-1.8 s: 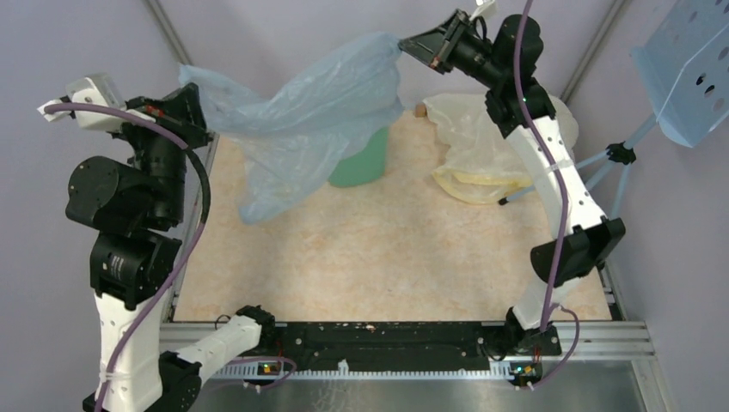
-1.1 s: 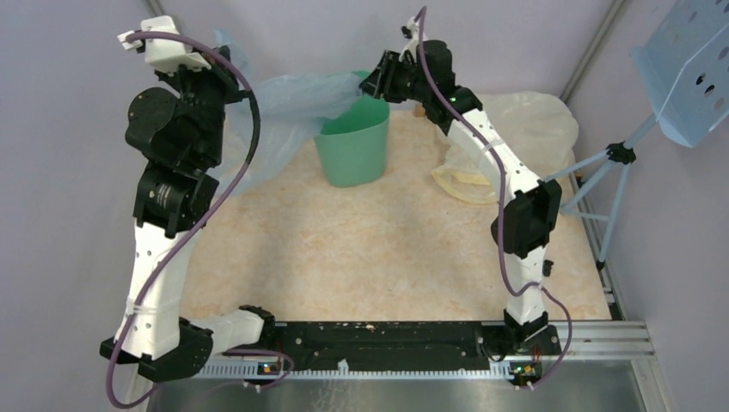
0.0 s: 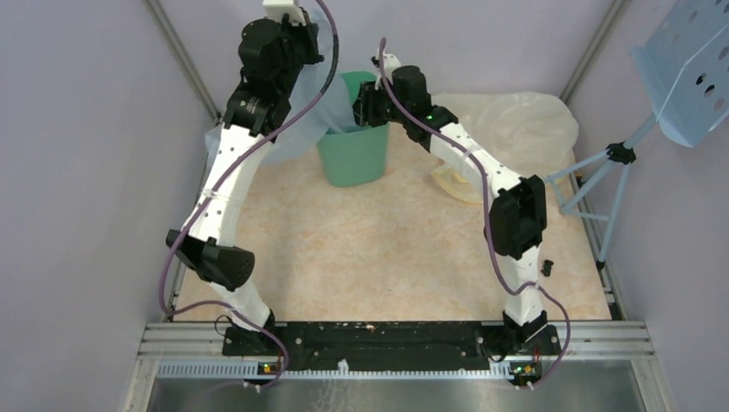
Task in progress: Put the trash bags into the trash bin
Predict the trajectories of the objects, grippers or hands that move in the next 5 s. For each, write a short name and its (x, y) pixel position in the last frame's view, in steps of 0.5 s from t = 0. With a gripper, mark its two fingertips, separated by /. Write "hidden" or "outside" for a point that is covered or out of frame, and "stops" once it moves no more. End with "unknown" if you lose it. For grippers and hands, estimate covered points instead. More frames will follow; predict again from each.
blue translucent trash bag: (294, 112) (305, 114) (315, 112) (345, 138) (373, 187) (380, 196) (377, 201) (378, 207) (379, 209) (381, 207) (386, 196)
green trash bin: (350, 127) (350, 127) (350, 127) (361, 155) (388, 193) (394, 201) stops
robot's left gripper: (315, 26)/(315, 26) (337, 40)/(337, 40) (354, 49)/(354, 49) (373, 55)/(373, 55) (409, 96)/(409, 96) (400, 91)/(400, 91) (397, 93)/(397, 93) (403, 116)/(403, 116) (347, 148)/(376, 152) (294, 231)/(321, 228) (319, 242)/(319, 242)
robot's right gripper: (346, 115)/(356, 113) (374, 92)/(395, 88) (381, 113)/(391, 112) (403, 130)/(404, 130) (433, 174)/(447, 173) (442, 146)/(462, 142) (408, 131)/(422, 125) (415, 120)/(420, 118) (418, 122)/(418, 122) (425, 116)/(426, 115) (430, 113)/(430, 113)

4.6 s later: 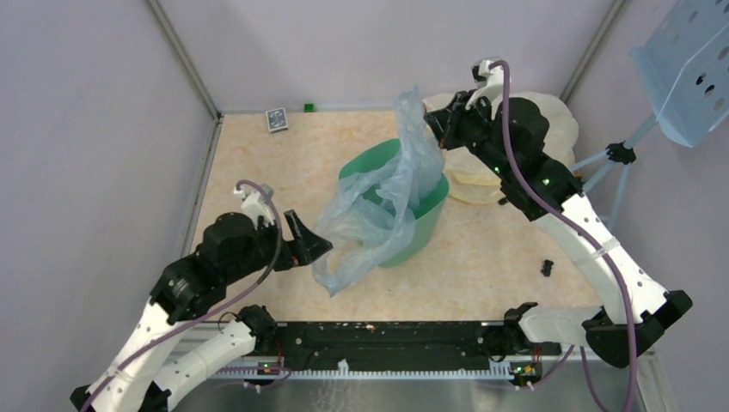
blue translucent trash bag: (382, 206) (388, 193) (394, 180) (390, 190) (393, 189) (391, 189) (383, 186) (376, 193) (378, 203) (387, 203) (385, 198)
robot's left gripper: (306, 249)/(331, 244) (315, 210)/(315, 210) (321, 186)/(321, 186) (327, 188)/(327, 188) (337, 195)/(337, 195) (328, 191)/(328, 191) (294, 163)/(294, 163) (290, 161)/(290, 161) (298, 192)/(298, 192) (298, 199)/(298, 199) (301, 188)/(301, 188)
robot's right gripper: (425, 114)/(426, 114) (433, 110)/(434, 110) (458, 109)/(472, 103) (439, 128)/(468, 129) (454, 111)/(477, 127) (450, 126)/(451, 127) (453, 141)/(453, 142) (446, 197)/(446, 197) (451, 232)/(451, 232) (472, 213)/(481, 209) (464, 186)/(488, 167)

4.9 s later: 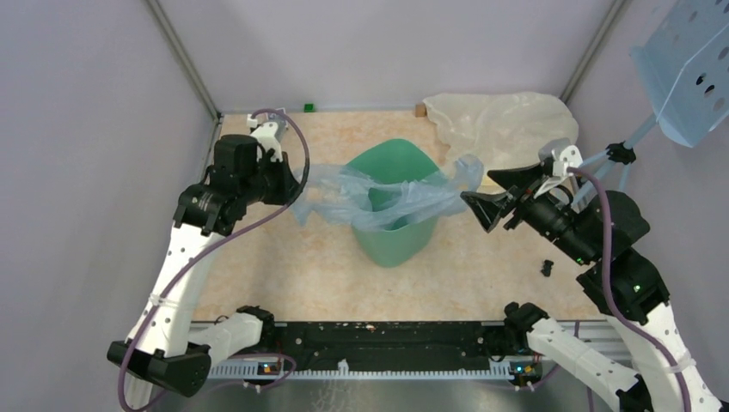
blue translucent trash bag: (386, 198) (381, 198) (385, 197) (384, 192) (390, 180) (391, 179) (393, 181) (394, 178) (387, 182) stops
robot's left gripper: (301, 188)/(301, 188) (309, 191)/(309, 191) (312, 189)/(312, 189) (309, 182)/(309, 182) (301, 180)/(316, 182) (314, 180)/(314, 180) (320, 194)/(320, 194) (324, 204)/(324, 204) (295, 194)/(317, 191) (291, 196)/(317, 187) (293, 196)/(317, 182)
robot's right gripper: (462, 190)/(486, 171) (442, 175)/(462, 152) (397, 183)/(412, 160) (405, 166)/(405, 166) (414, 143)/(416, 142) (415, 135)/(416, 135) (411, 140)/(415, 139) (425, 133)/(445, 130) (440, 140)/(456, 137) (454, 132)/(477, 138) (455, 146)/(462, 149)

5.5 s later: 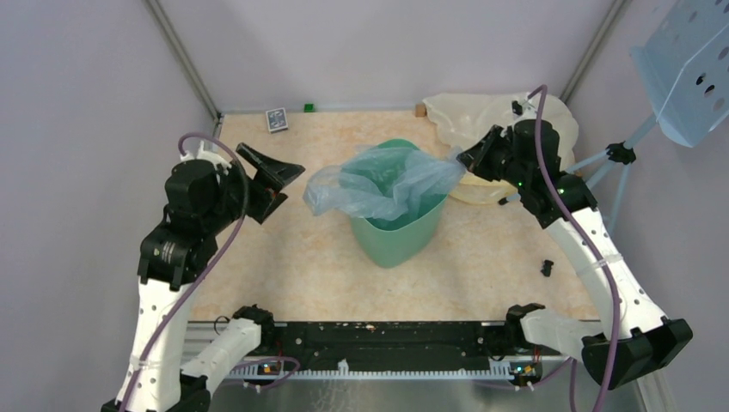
blue translucent trash bag: (385, 186) (386, 186) (388, 186) (384, 190) (384, 198) (385, 199) (385, 200) (385, 200) (385, 200) (386, 201) (389, 205)
robot's left gripper: (286, 193)/(301, 167) (309, 212)/(316, 185) (329, 205)/(336, 185) (322, 207)/(322, 207) (330, 229)/(330, 229) (324, 232)/(324, 232) (322, 233)/(322, 233) (322, 230)/(322, 230) (320, 230)/(320, 230) (328, 233)/(328, 233) (334, 241)/(334, 241)
robot's right gripper: (460, 156)/(460, 156) (458, 157)/(458, 157) (458, 157)/(458, 157) (463, 176)/(464, 176) (461, 214)/(462, 214) (454, 215)/(454, 215) (449, 224)/(450, 224) (461, 214)/(466, 216) (450, 209)/(461, 219) (449, 218)/(449, 218) (449, 225)/(449, 225)

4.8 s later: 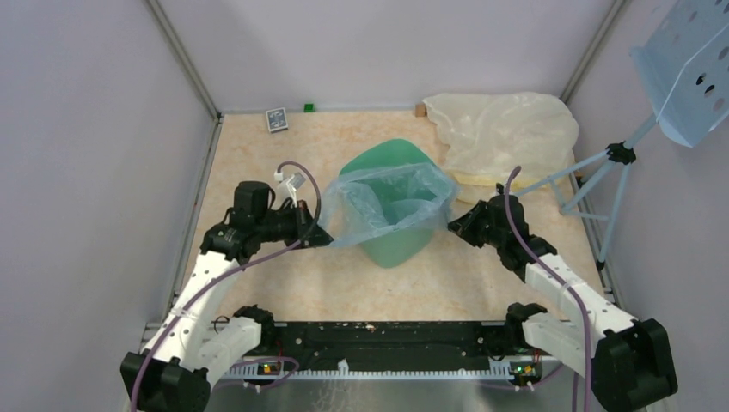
blue translucent trash bag: (388, 204) (389, 209) (390, 210) (390, 211) (390, 211) (390, 210) (391, 200) (393, 196) (394, 196) (383, 201) (366, 215)
green trash bin: (394, 201) (394, 201) (394, 201) (394, 201) (394, 201) (394, 201) (394, 201) (394, 201) (394, 201) (382, 205) (363, 219)
robot's left gripper: (333, 240)/(333, 240) (321, 235)/(321, 235) (300, 214)/(313, 212) (292, 193)/(316, 201) (310, 192)/(326, 200) (325, 192)/(326, 193) (324, 171)/(324, 171) (330, 167)/(330, 167) (334, 178)/(334, 178) stops
robot's right gripper: (449, 225)/(449, 225) (456, 222)/(457, 222) (464, 203)/(474, 206) (446, 164)/(459, 154) (404, 168)/(411, 149) (402, 169)/(402, 168) (407, 139)/(407, 139) (403, 129)/(404, 128) (423, 134)/(436, 129) (442, 183)/(454, 181) (417, 207)/(429, 203)

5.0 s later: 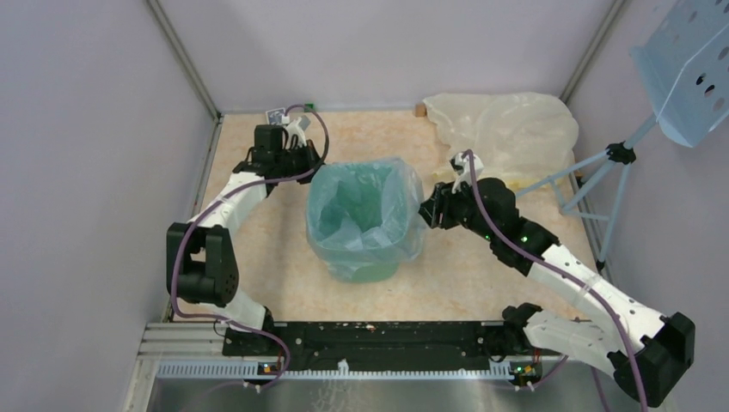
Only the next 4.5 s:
robot's left gripper: (335, 175)/(335, 175) (321, 168)/(321, 168) (315, 187)/(315, 187) (317, 192)/(317, 192) (319, 199)/(319, 199) (289, 187)/(301, 182) (279, 203)/(296, 196) (311, 231)/(312, 231) (316, 235)/(316, 235) (317, 235)/(317, 235)
robot's right gripper: (418, 206)/(430, 202) (410, 216)/(423, 211) (410, 220)/(421, 215) (413, 227)/(413, 227) (415, 243)/(416, 243) (418, 241)/(420, 240) (430, 202)/(439, 199) (369, 195)/(369, 195) (357, 233)/(358, 233) (363, 253)/(364, 253)

